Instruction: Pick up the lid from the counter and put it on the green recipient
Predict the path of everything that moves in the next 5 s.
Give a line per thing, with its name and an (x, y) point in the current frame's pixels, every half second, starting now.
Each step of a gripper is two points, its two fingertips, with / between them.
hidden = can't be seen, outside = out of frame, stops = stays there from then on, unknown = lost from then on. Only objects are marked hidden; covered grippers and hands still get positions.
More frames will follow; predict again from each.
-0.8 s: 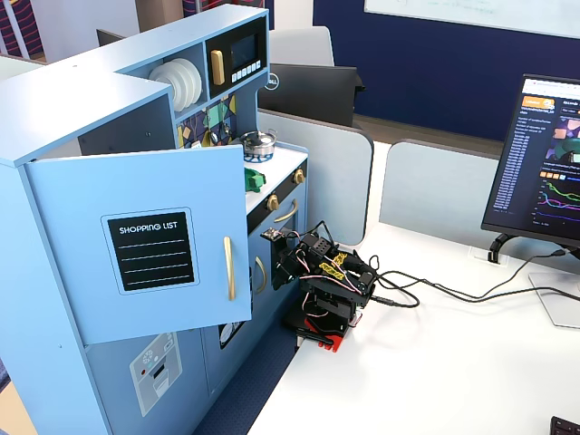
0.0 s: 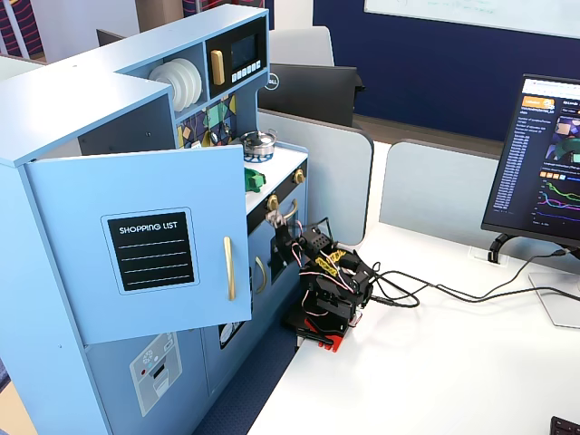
green lid: (246, 179) (246, 179) (246, 179) (246, 179) (246, 179) (246, 179) (238, 167) (228, 151) hidden hidden hidden
black robot gripper: (268, 264)/(271, 266) (256, 215)/(256, 217) (253, 196)/(249, 199) (252, 186)/(245, 191) (251, 182)/(243, 187) (249, 178)/(241, 184) (241, 166)/(235, 172) (233, 153)/(229, 158) (227, 155)/(224, 159) (223, 160)/(219, 164) (219, 165)/(214, 170)

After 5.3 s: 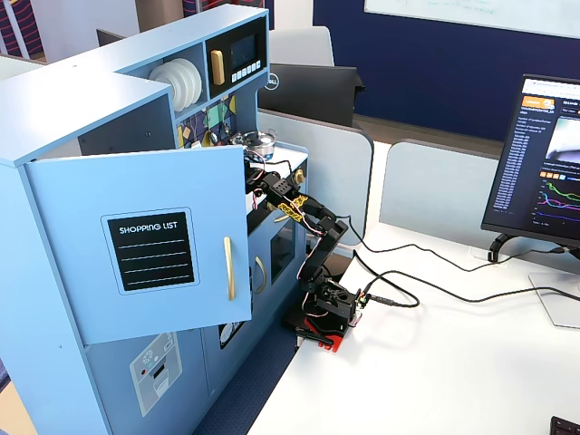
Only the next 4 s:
black robot gripper: (217, 168)/(211, 174) (219, 165)/(209, 176) (220, 164)/(210, 175) (226, 157)/(217, 167) (238, 165)/(232, 174) (248, 227)/(246, 231) (258, 256)/(258, 259) (268, 278)/(270, 280) (275, 291)/(276, 293)

